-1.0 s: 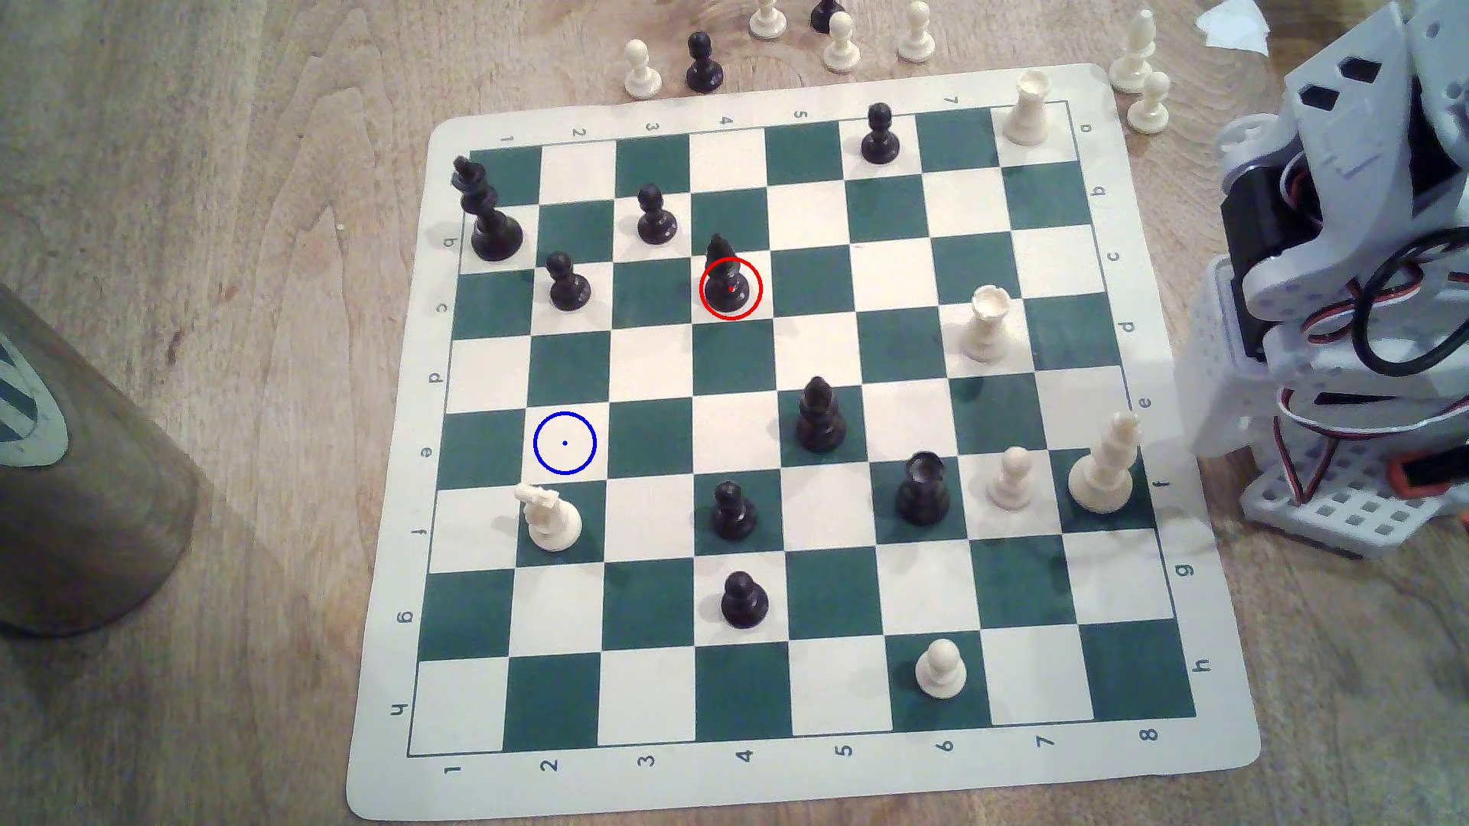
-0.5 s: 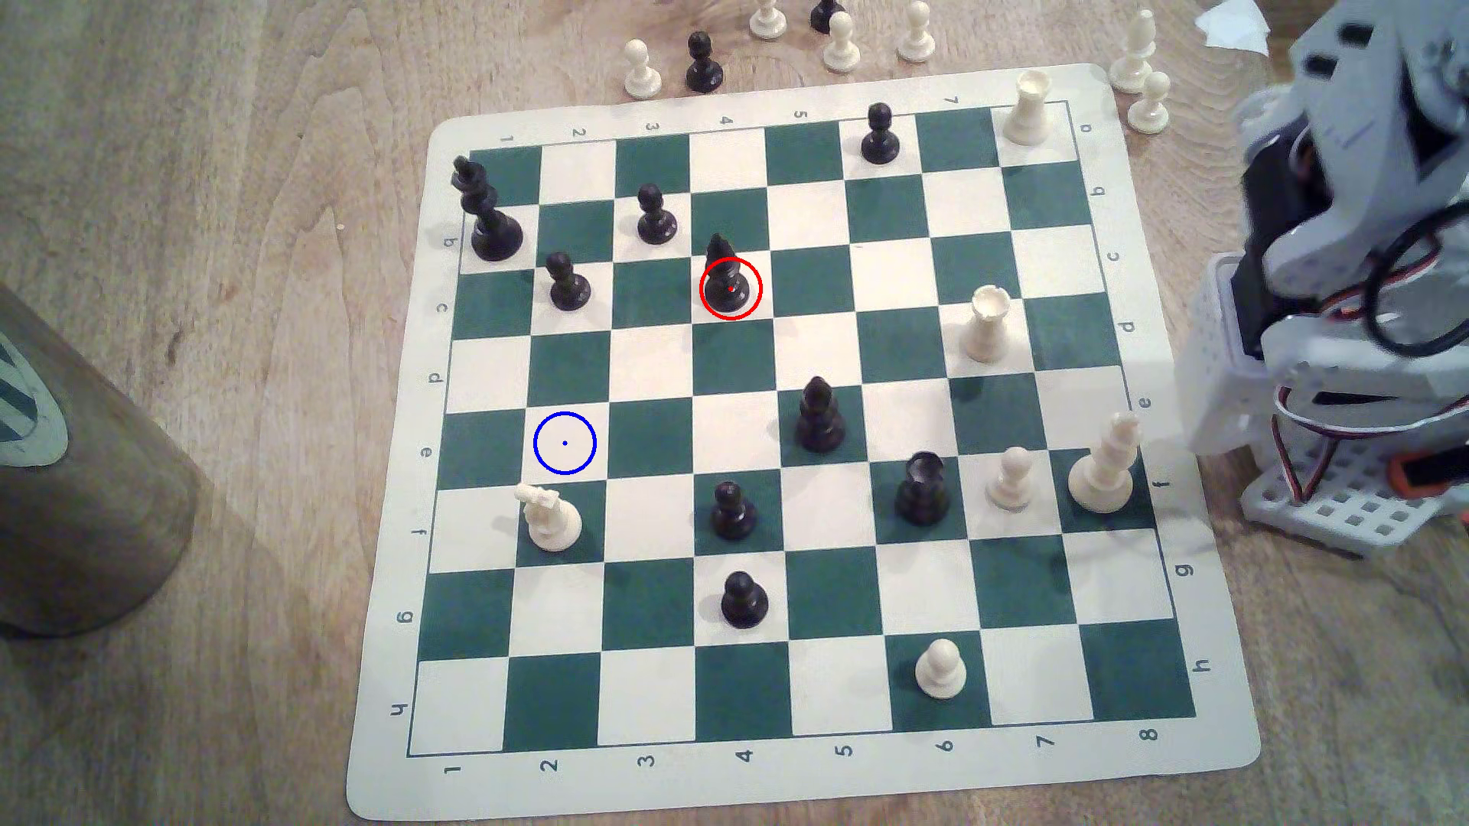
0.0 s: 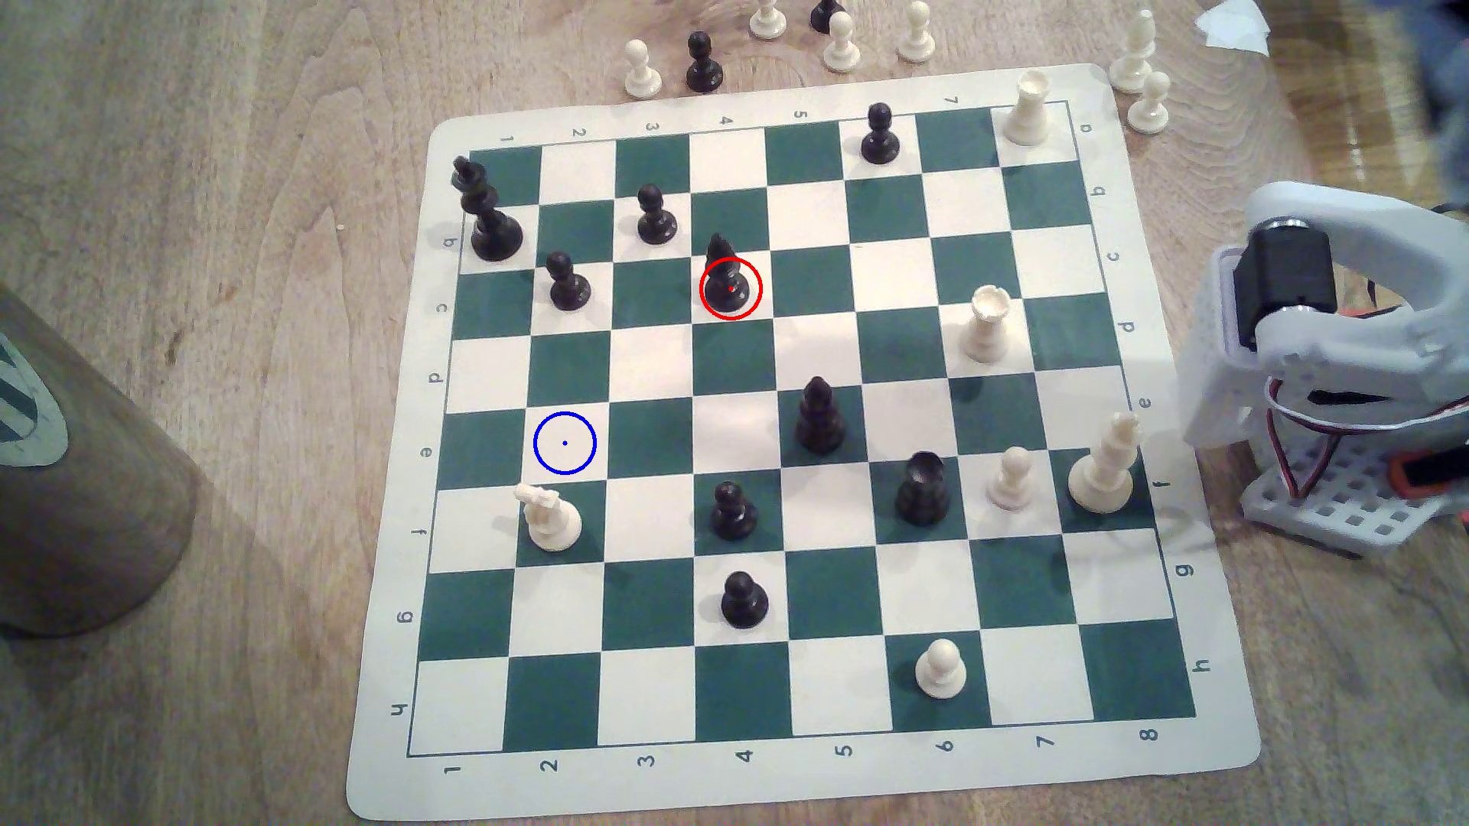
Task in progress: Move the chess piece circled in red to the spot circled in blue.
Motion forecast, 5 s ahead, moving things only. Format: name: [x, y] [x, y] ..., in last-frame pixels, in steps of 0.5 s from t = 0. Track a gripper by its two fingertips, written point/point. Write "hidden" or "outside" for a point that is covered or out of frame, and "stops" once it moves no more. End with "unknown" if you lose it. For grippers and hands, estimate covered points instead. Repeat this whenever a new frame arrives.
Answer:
black chess bishop: [725, 278] [725, 278] [725, 278] [725, 278] [725, 278] [725, 278] [725, 278] [724, 279] [724, 279] [717, 270] [702, 245]
gripper: outside outside [795, 209]/[796, 204] [776, 288]/[782, 271] [753, 312]/[764, 287] [728, 302]/[742, 273] [710, 280]/[726, 250] [690, 276]/[706, 246] [683, 279]/[699, 251] [682, 284]/[689, 271] [668, 246]/[675, 233]

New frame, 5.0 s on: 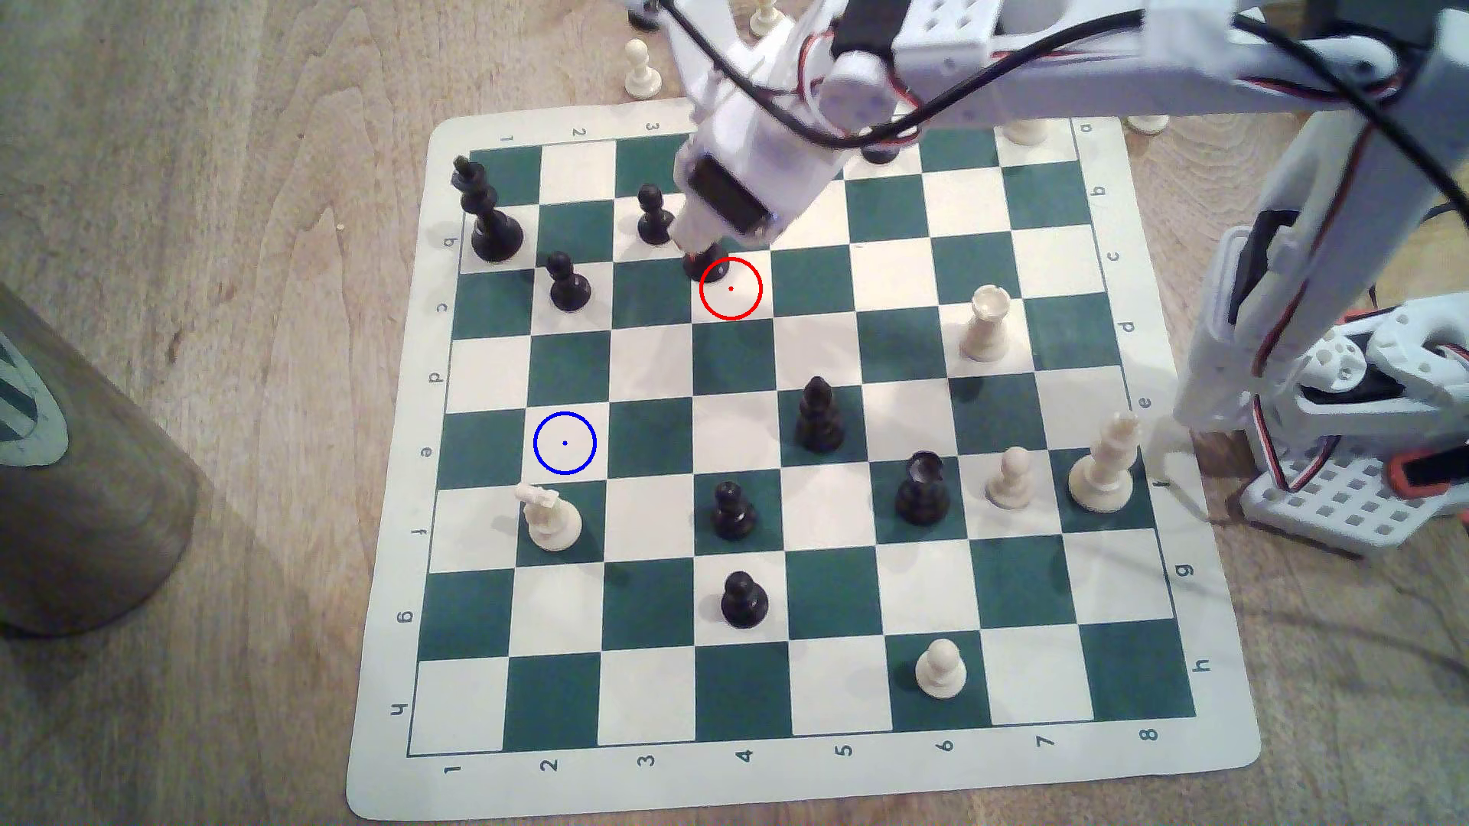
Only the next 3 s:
black chess bishop: [702, 245] [611, 278] [549, 374] [562, 438] stops
gripper: [668, 246]/[675, 233] [585, 277]/[591, 262] [524, 385]/[529, 368] [531, 462]/[535, 446] [526, 455]/[529, 439] [526, 458]/[528, 443] [542, 461]/[547, 424]

